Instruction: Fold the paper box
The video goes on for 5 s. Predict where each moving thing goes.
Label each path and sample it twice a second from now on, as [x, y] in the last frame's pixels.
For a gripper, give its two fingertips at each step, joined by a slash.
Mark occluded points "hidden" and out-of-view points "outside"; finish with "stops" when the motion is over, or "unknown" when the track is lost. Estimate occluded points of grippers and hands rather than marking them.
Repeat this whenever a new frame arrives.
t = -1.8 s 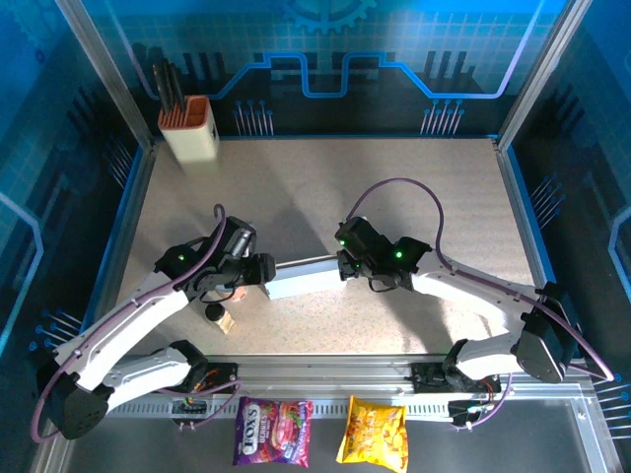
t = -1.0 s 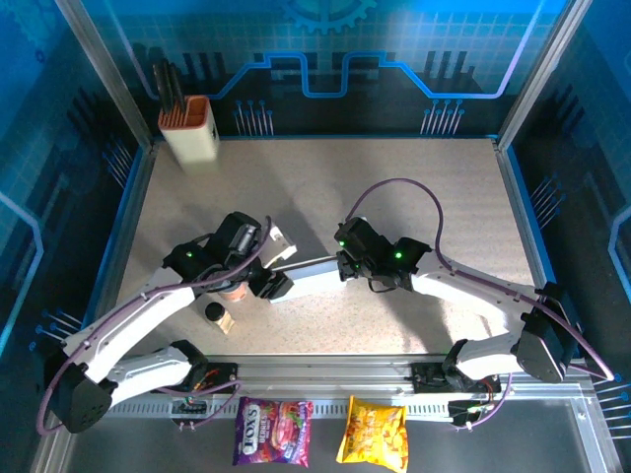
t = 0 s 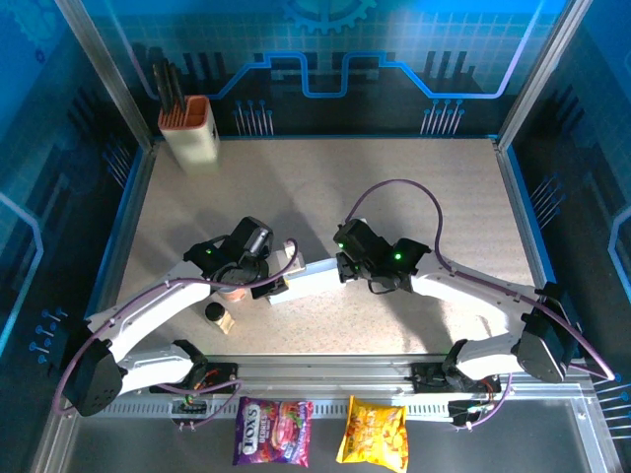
robot's left gripper: [283, 273]/[286, 283] [285, 274]/[287, 283] [290, 274]/[292, 283] [291, 274]/[292, 283] [292, 274]/[293, 283] [292, 273]/[294, 284] [283, 259]/[291, 279] [260, 252]/[281, 262] [262, 266]/[283, 267] [271, 271]/[284, 271] [273, 272]/[280, 271]
robot's right gripper: [347, 260]/[347, 260] [348, 263]/[349, 263] [342, 273]/[358, 262] [339, 276]/[341, 251] [334, 282]/[330, 263] [334, 275]/[332, 264] [334, 274]/[332, 264] stops

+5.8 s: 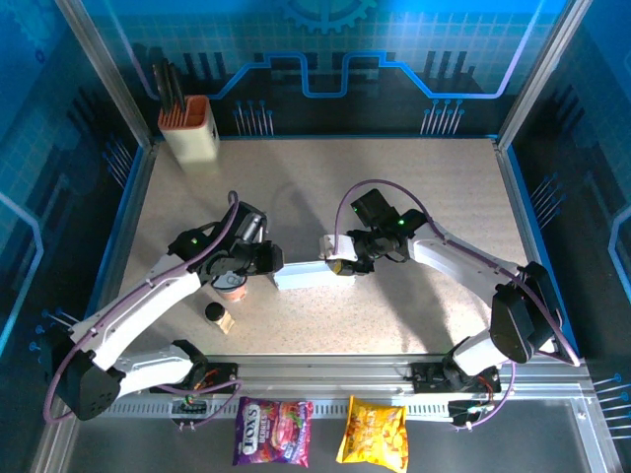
robot's right gripper: [336, 269]/[335, 262] [336, 267]/[335, 261] [336, 267]/[335, 258] [338, 273]/[336, 256] [335, 245]/[342, 234] [351, 257]/[356, 256] [355, 260]/[357, 260] [355, 259]/[357, 259] [354, 258]/[356, 258] [354, 253]/[355, 253] [352, 248]/[359, 247]

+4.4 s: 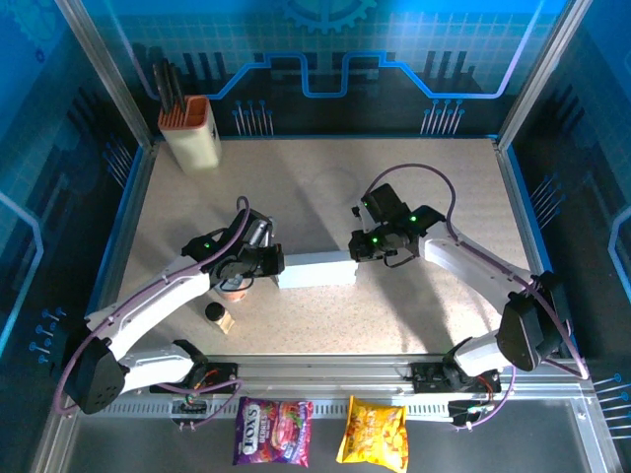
light blue paper box: [317, 270] [317, 270] [315, 270] [315, 266] [315, 261] [316, 240] [316, 230] [310, 250] [291, 236] [262, 220] [233, 204]
robot's left gripper: [279, 265]/[281, 265] [276, 262]/[282, 261] [263, 255]/[282, 251] [271, 265]/[294, 258] [275, 254]/[298, 245] [279, 208]/[303, 203] [281, 235]/[303, 230] [277, 272]/[294, 268] [254, 251]/[268, 246] [205, 227]/[217, 218] [184, 207]/[197, 195]
robot's right gripper: [354, 253]/[355, 253] [353, 251]/[357, 251] [349, 251]/[366, 250] [338, 257]/[359, 258] [334, 243]/[356, 245] [331, 208]/[355, 209] [333, 233]/[357, 234] [335, 262]/[351, 263] [313, 235]/[323, 236] [260, 210]/[271, 212] [239, 203]/[252, 206]

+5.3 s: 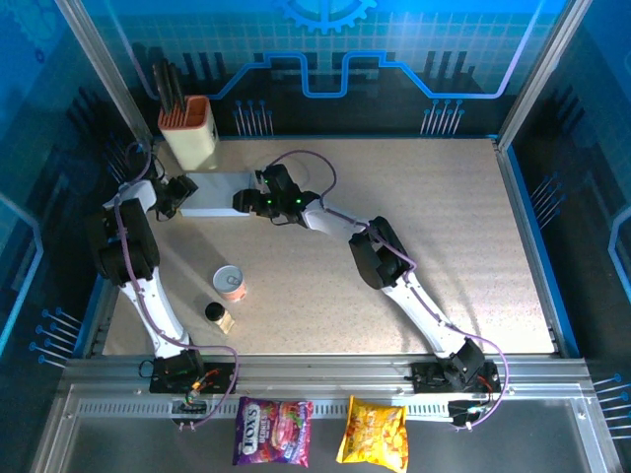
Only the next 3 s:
robot's left gripper: [181, 205]/[194, 191] [172, 207]/[193, 184] [191, 217]/[217, 199] [201, 235]/[232, 227] [204, 222]/[237, 220] stops
robot's right gripper: [234, 206]/[250, 209] [240, 225]/[266, 224] [309, 219]/[338, 215] [394, 225]/[427, 217] [413, 224]/[446, 221] [406, 222]/[438, 217] [407, 219]/[439, 213]

